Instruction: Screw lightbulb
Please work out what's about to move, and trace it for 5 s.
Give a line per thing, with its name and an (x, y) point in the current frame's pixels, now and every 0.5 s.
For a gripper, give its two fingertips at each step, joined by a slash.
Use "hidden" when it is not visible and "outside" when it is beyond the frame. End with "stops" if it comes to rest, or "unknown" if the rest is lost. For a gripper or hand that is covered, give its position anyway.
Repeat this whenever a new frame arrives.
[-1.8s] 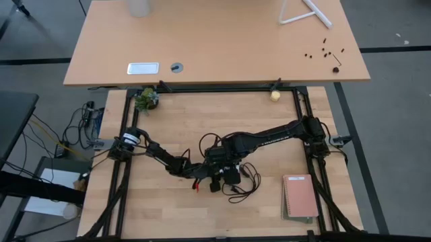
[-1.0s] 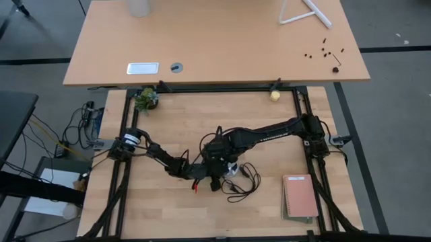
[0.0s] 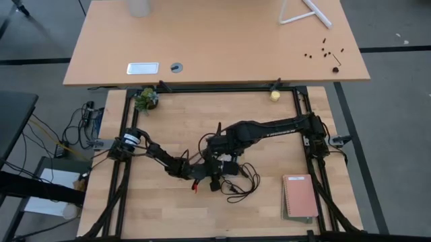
robot's right gripper: (228, 165)/(231, 148) (239, 165)/(230, 149) (233, 173)/(225, 158) (228, 171)/(227, 160) (222, 170)/(231, 161) (227, 175)/(229, 159) (233, 172)/(224, 157) (230, 169)/(223, 155) (226, 169)/(229, 157) (221, 171)/(229, 161) (226, 170)/(229, 156)

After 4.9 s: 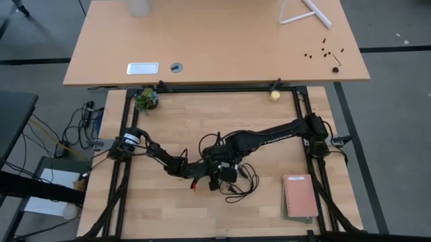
robot's right gripper: (227, 171)/(229, 157) (223, 168)/(232, 158) (222, 168)/(232, 159) (224, 168)/(230, 157) (235, 167)/(226, 157) (231, 170)/(226, 152) (223, 167)/(234, 155) (223, 165)/(233, 154) (228, 169)/(229, 157) (234, 166)/(226, 157) (231, 173)/(235, 156)

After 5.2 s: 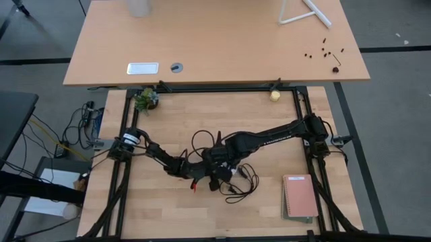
robot's right gripper: (224, 171)/(231, 156) (222, 164)/(229, 153) (230, 171)/(224, 159) (233, 167)/(220, 162) (228, 172)/(228, 155) (233, 176)/(237, 159) (242, 180)/(248, 164) (242, 176)/(246, 161) (230, 174)/(236, 158) (223, 166)/(230, 151) (222, 164)/(226, 153)

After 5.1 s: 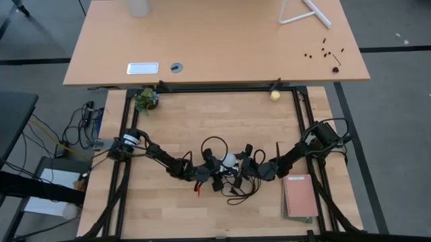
white light bulb: (229, 161) (231, 163) (231, 170) (231, 167) stops
robot's right gripper: (222, 164)/(226, 154) (225, 167)/(227, 159) (228, 177)/(225, 170) (229, 176)/(224, 164) (230, 171)/(230, 157) (226, 173)/(230, 159) (238, 169)/(245, 157) (229, 171)/(233, 158) (239, 168)/(246, 156) (231, 168)/(236, 155) (237, 169)/(243, 157)

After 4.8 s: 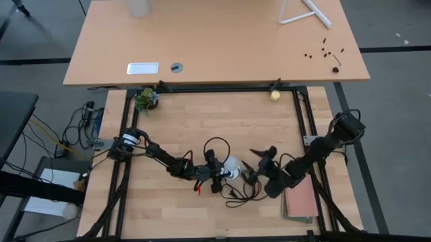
white light bulb: (231, 164) (231, 164) (231, 164) (231, 163) (230, 163) (231, 163) (232, 165) (238, 170) (241, 174) (245, 169) (253, 161)
round silver lamp socket with black cord: (230, 170) (230, 170) (230, 170) (229, 169) (229, 169) (229, 168) (228, 167) stops
robot's left gripper: (227, 166)/(229, 174) (227, 166)/(229, 174) (227, 166)/(229, 173) (227, 166)/(229, 173) (227, 165)/(229, 173) (227, 165)/(229, 173) (227, 165)/(229, 173) (225, 157)/(228, 164) (224, 155)/(228, 164) (224, 157)/(229, 167) (224, 157)/(229, 168)
robot's right gripper: (241, 160)/(249, 149) (230, 169)/(234, 156) (239, 165)/(246, 152) (230, 166)/(234, 153) (239, 164)/(245, 152) (230, 164)/(235, 151) (236, 167)/(241, 155) (236, 164)/(242, 152) (238, 179)/(240, 165) stops

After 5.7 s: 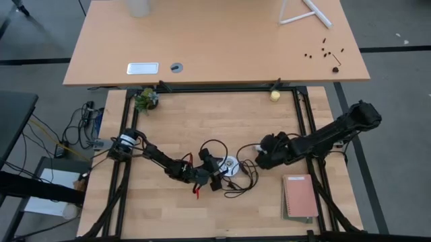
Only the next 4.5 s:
white light bulb: (265, 149) (262, 152) (260, 157) (258, 160) (259, 159) (261, 156) (261, 155) (260, 157) (259, 158) (258, 160)
robot's left gripper: (223, 160)/(227, 171) (219, 161)/(222, 173) (207, 161)/(210, 174) (192, 173)/(191, 188) (180, 170)/(178, 184) (177, 168)/(175, 181) (176, 167)/(174, 180) (176, 167)/(174, 180) (174, 164)/(172, 177) (172, 161)/(169, 174)
robot's right gripper: (258, 151)/(266, 143) (258, 154)/(266, 143) (253, 157)/(259, 144) (261, 169)/(263, 152) (266, 170)/(268, 154) (267, 172)/(269, 156) (267, 172)/(268, 156) (268, 191)/(264, 175) (270, 190)/(263, 175) (263, 187)/(259, 172)

